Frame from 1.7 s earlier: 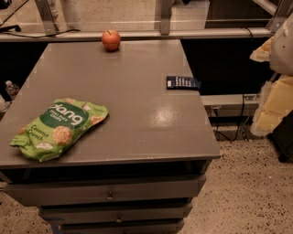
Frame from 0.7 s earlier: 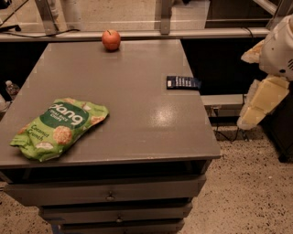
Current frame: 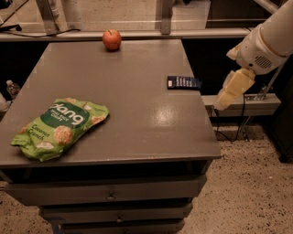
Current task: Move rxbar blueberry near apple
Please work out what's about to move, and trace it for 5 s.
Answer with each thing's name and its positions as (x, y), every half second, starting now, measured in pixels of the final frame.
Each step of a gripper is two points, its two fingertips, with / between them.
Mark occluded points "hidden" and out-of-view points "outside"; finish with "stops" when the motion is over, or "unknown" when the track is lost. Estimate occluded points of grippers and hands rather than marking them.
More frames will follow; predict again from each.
dark blue RXBAR blueberry bar: (184, 83) (184, 83) (184, 83) (184, 83) (184, 83) (184, 83) (182, 83) (181, 83) (180, 76) (180, 65) (182, 53)
robot gripper with yellow fingers: (218, 107)/(228, 54) (202, 97)/(218, 55) (192, 92)/(210, 59) (184, 90)/(203, 63) (177, 90)/(194, 67) (177, 89)/(188, 71) (177, 88)/(183, 75) (176, 86)/(180, 78) (176, 79)/(180, 71) (177, 67)/(181, 60) (179, 56)/(182, 48)

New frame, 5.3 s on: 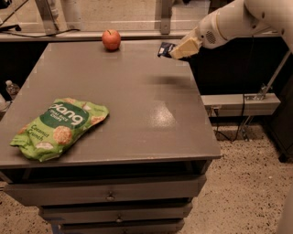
dark blue RXBAR blueberry bar: (176, 52) (165, 48) (153, 44) (141, 42) (134, 44) (130, 46) (129, 50) (129, 50) (130, 52) (131, 55) (131, 55)
robot gripper with yellow fingers: (172, 55)/(176, 48) (160, 51)/(164, 44) (148, 46)/(152, 40) (136, 44)/(139, 38) (128, 46)/(132, 40) (125, 49)/(128, 43) (125, 52)/(128, 46) (124, 52)/(127, 45) (125, 52)/(130, 43) (125, 51)/(133, 38) (127, 48)/(137, 35)

